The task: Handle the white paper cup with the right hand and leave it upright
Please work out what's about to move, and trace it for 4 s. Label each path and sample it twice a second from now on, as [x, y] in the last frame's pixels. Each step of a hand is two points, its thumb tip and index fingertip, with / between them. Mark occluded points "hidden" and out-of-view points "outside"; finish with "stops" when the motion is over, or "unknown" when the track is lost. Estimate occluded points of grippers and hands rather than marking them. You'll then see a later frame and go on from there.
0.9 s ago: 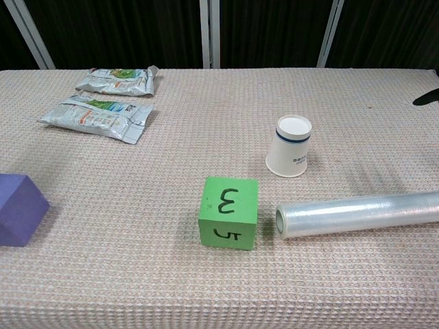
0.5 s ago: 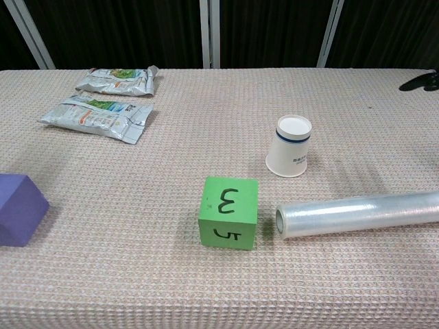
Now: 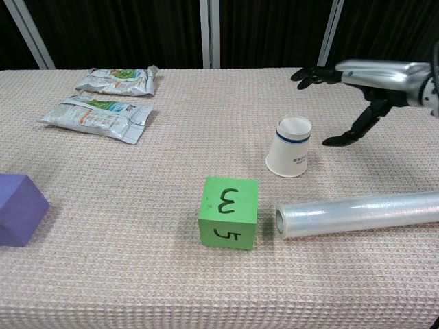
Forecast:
white paper cup: [289, 147] [287, 143] [295, 117] [329, 127] [340, 133] [341, 133] [324, 114] [303, 106] [288, 117]
black and silver robot hand: [323, 143]/[298, 88] [293, 138]/[279, 112] [307, 106]/[297, 91] [347, 125]/[337, 84] [365, 145]/[334, 95] [353, 154]/[318, 115] [320, 130]/[306, 96] [296, 105]/[299, 79] [292, 111]/[294, 74]

